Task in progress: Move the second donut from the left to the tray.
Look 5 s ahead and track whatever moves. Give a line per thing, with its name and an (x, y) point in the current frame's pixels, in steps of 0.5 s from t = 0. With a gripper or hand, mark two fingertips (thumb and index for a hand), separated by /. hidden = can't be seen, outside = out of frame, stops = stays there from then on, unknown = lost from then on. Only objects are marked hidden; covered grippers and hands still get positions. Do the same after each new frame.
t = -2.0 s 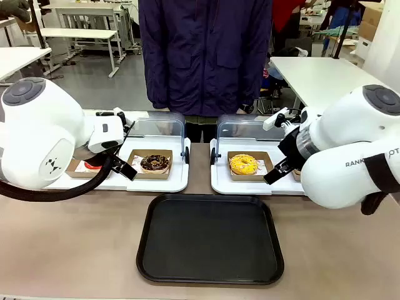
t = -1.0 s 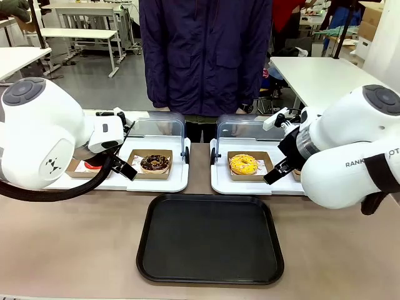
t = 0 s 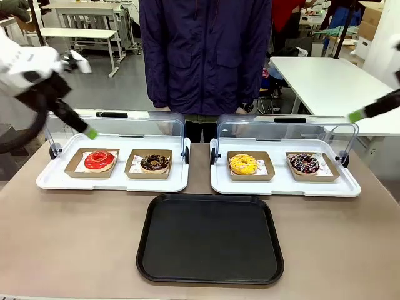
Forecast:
robot's left gripper: (91, 136)/(80, 122) (29, 128)/(32, 112) (11, 127)/(18, 112) (8, 126)/(13, 111) stops
robot's right gripper: (372, 113)/(355, 119) outside outside stops

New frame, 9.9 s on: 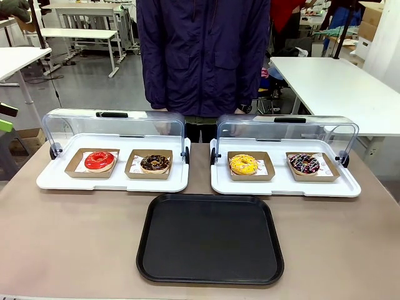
hand on the left: (169, 129)/(166, 134) (169, 129)/(166, 134) (169, 129)/(166, 134) (169, 129)/(166, 134) (170, 129)/(166, 134) (171, 129)/(167, 134) (171, 129)/(168, 134) (171, 129)/(168, 134) (172, 129)/(169, 134) (169, 120)/(169, 126) (165, 108)/(170, 116)

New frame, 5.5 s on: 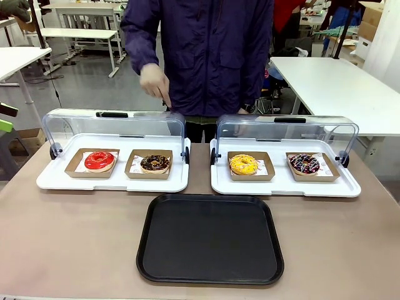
hand on the left: (161, 97)/(170, 107) (155, 100)/(163, 111) (149, 102)/(157, 115) (145, 104)/(152, 118) (144, 103)/(152, 118) (145, 103)/(153, 117) stops
hand on the right: (236, 131)/(239, 136) (230, 129)/(233, 135) (224, 128)/(227, 134) (219, 126)/(222, 133) (220, 127)/(223, 133) (233, 129)/(236, 135) (245, 131)/(248, 137) (244, 130)/(247, 136) (241, 129)/(245, 135) stops
robot's left gripper: (8, 127)/(14, 112) (8, 127)/(14, 112) (8, 127)/(14, 112) (8, 127)/(14, 112) (8, 127)/(14, 112) (25, 124)/(33, 107) (73, 126)/(83, 109) (103, 159)/(112, 139) (118, 179)/(126, 156) (122, 178)/(129, 156) (124, 176)/(131, 155)

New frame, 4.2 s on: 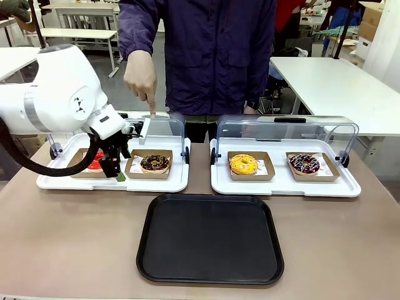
hand on the left: (147, 102)/(153, 116) (147, 102)/(153, 116) (147, 102)/(154, 116) (147, 102)/(154, 116) (147, 102)/(154, 116) (147, 102)/(154, 116) (148, 102)/(154, 116) (148, 102)/(154, 116) (170, 123)/(168, 130) (175, 127)/(171, 133) (175, 127)/(171, 133)
robot's left gripper: (121, 178)/(129, 157) (122, 178)/(129, 157) (126, 177)/(132, 156) (128, 179)/(134, 160) (128, 182)/(135, 162) (132, 181)/(136, 169) (133, 179)/(135, 173) (133, 176)/(133, 176) (133, 176)/(133, 175) (132, 170)/(132, 170) (132, 161)/(132, 161)

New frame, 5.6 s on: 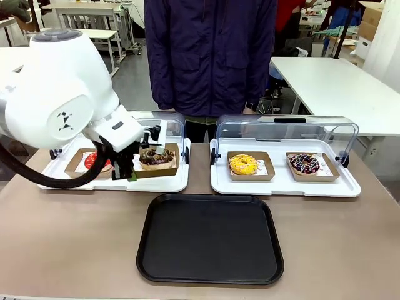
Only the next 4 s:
chocolate donut in cardboard box: (155, 161) (172, 178) (190, 191) (211, 210) (213, 222) (211, 229) stops
robot's left gripper: (134, 178)/(134, 177) (153, 197)/(153, 196) (156, 199)/(156, 198) (191, 232)/(191, 231) (191, 244)/(191, 243) (188, 259)/(189, 246) (188, 263)/(190, 240) (183, 249)/(185, 214) (180, 249)/(184, 211)

